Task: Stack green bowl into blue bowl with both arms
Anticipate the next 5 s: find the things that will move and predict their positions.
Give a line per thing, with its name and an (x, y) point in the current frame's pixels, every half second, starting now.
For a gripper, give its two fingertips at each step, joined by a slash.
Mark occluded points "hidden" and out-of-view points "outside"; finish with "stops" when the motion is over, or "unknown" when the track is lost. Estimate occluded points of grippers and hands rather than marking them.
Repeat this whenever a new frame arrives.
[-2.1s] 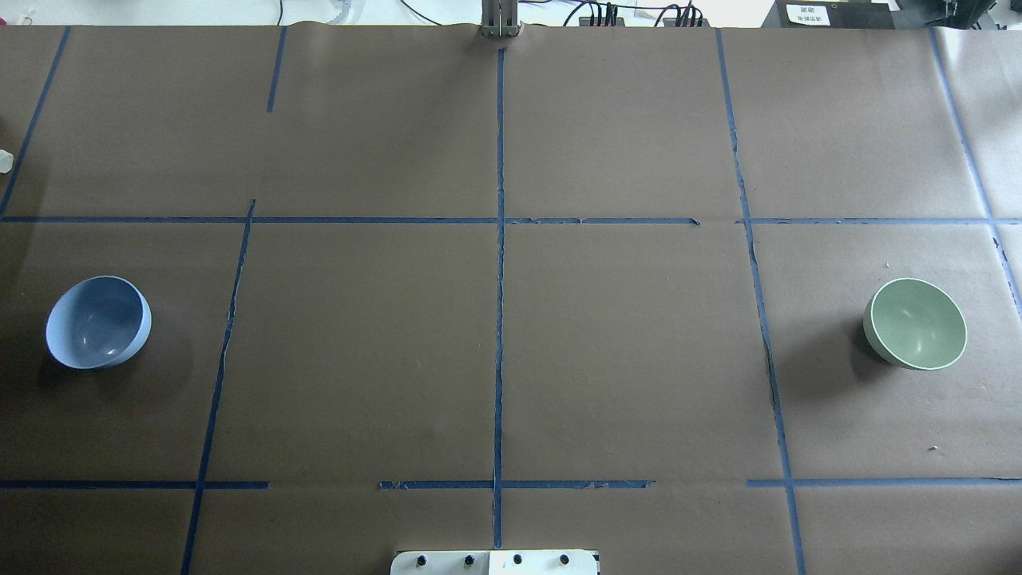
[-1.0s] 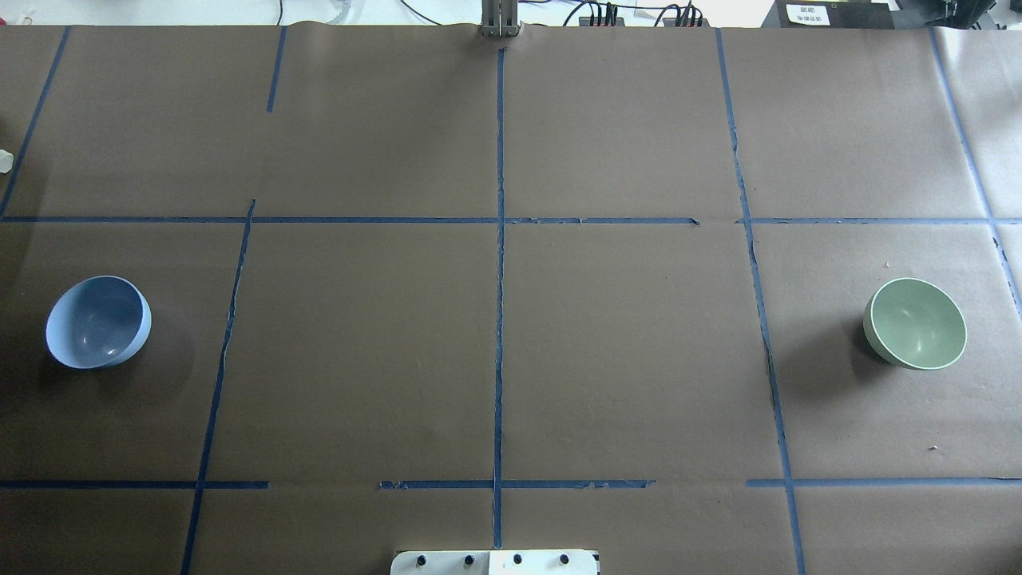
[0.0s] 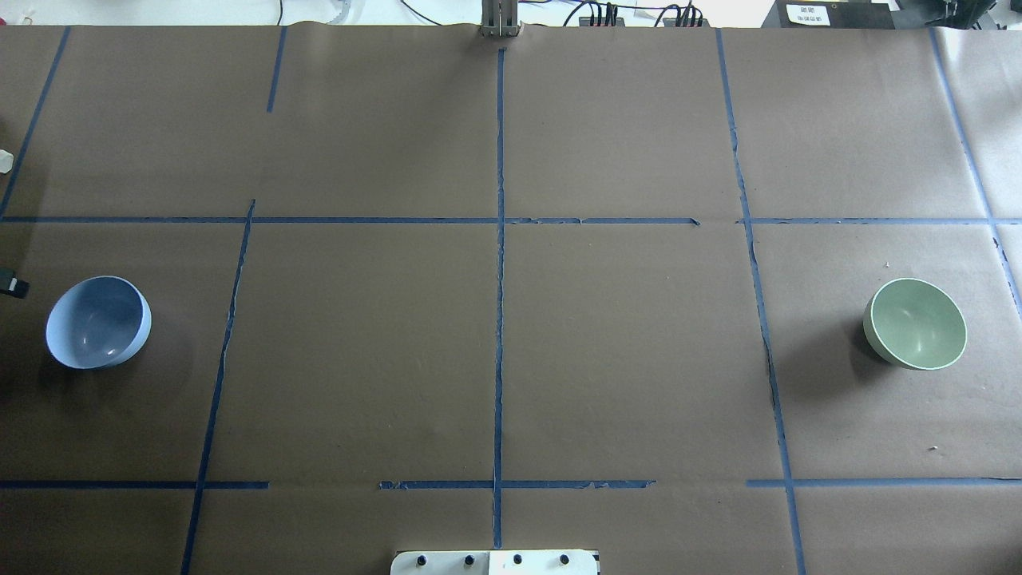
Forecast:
blue bowl: (99, 323) (99, 323) (100, 324) (153, 305) (254, 267) (400, 272) (479, 310) (494, 317) stops
robot's left gripper: outside/(22, 288) (18, 316)/(73, 319) (53, 325)/(70, 326) (77, 327)/(80, 327) (171, 274)/(174, 274) (358, 288)/(360, 287) (439, 327)/(441, 326) (452, 330)/(459, 329) (396, 309)/(444, 303) (155, 227)/(220, 241) outside

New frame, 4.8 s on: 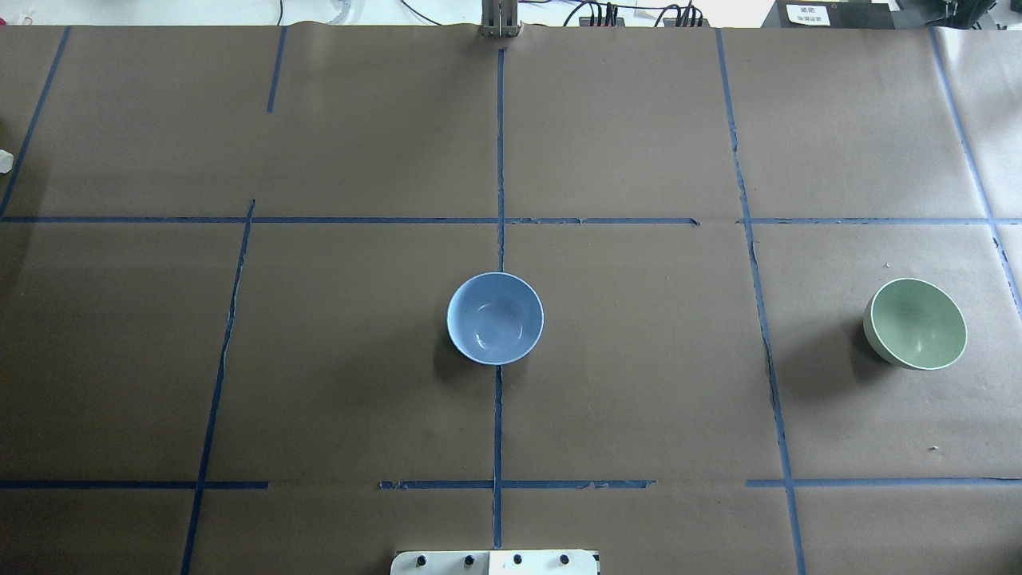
green bowl: (915, 324) (915, 324) (915, 324) (890, 317) (785, 288) (680, 258) (560, 255) (520, 291) (491, 316) stops
robot's right gripper: outside (999, 245)/outside (931, 291)/(983, 287) (923, 321)/(965, 317) (929, 316)/(932, 316) (790, 265)/(793, 265) (575, 271)/(578, 272) (528, 315)/(531, 315) (532, 328)/(536, 329) (520, 303)/(564, 312) (615, 220)/(677, 223)

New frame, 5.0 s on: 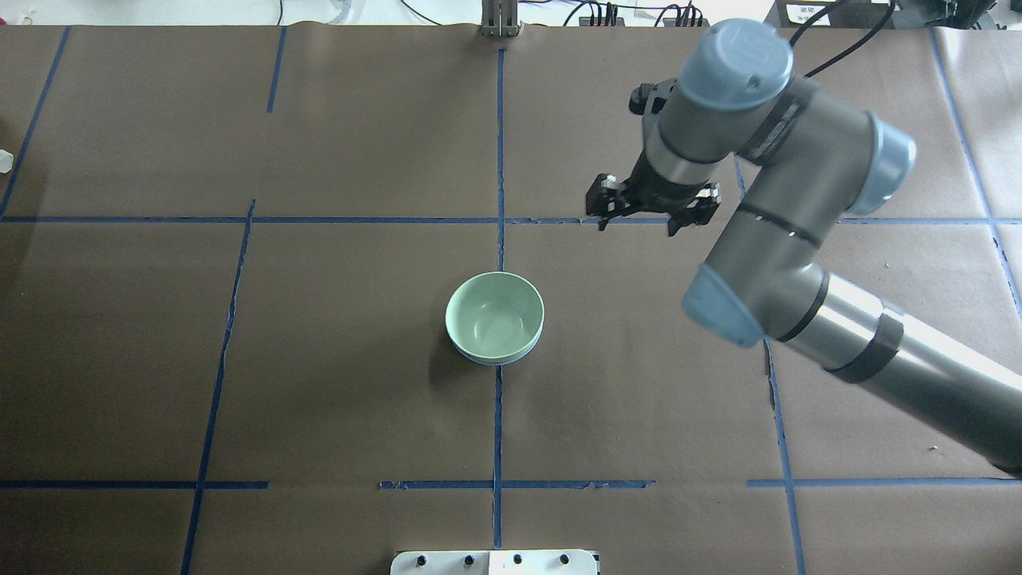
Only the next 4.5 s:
robot's right gripper: (602, 226)/(665, 231) (855, 175)/(912, 161) outside outside outside outside outside outside outside outside

